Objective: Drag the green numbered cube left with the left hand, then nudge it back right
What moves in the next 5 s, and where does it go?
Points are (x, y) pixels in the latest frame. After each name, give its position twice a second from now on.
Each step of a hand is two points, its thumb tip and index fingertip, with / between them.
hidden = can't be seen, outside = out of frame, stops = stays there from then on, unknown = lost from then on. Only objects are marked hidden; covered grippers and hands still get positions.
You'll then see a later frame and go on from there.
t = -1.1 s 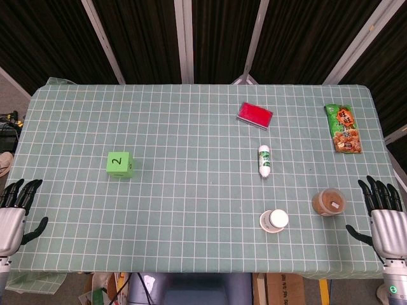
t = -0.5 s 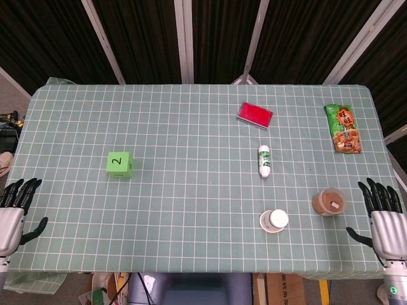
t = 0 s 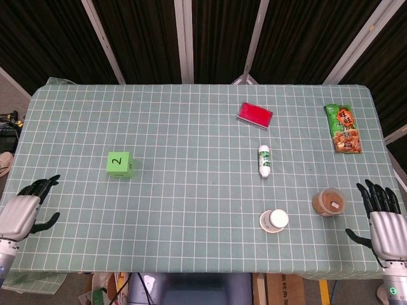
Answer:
green numbered cube: (120, 165) (120, 165) (120, 165) (120, 165) (120, 165) (115, 165) (108, 167) (100, 170) (91, 170) (83, 168) (86, 157)
left robot hand: (58, 213)/(60, 175) (85, 186)/(91, 152) (108, 173)/(115, 149) (126, 175)/(133, 155) (125, 177)/(132, 157) (117, 175)/(124, 156) (106, 175)/(111, 155) (94, 176)/(98, 157) (80, 178)/(84, 158) (69, 179)/(71, 158) (63, 175)/(63, 153)

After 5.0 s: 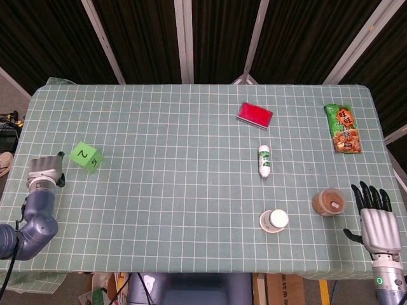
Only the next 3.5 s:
green numbered cube: (86, 157) (86, 157) (86, 157) (87, 157) (90, 159) (96, 159) (105, 158) (105, 158)
left robot hand: (63, 175)/(63, 153) (57, 170)/(58, 148) (55, 170)/(59, 150) (59, 171)/(65, 155) (66, 170)/(72, 158) (72, 171)/(80, 161) (83, 173)/(91, 163) (46, 196)/(51, 173)

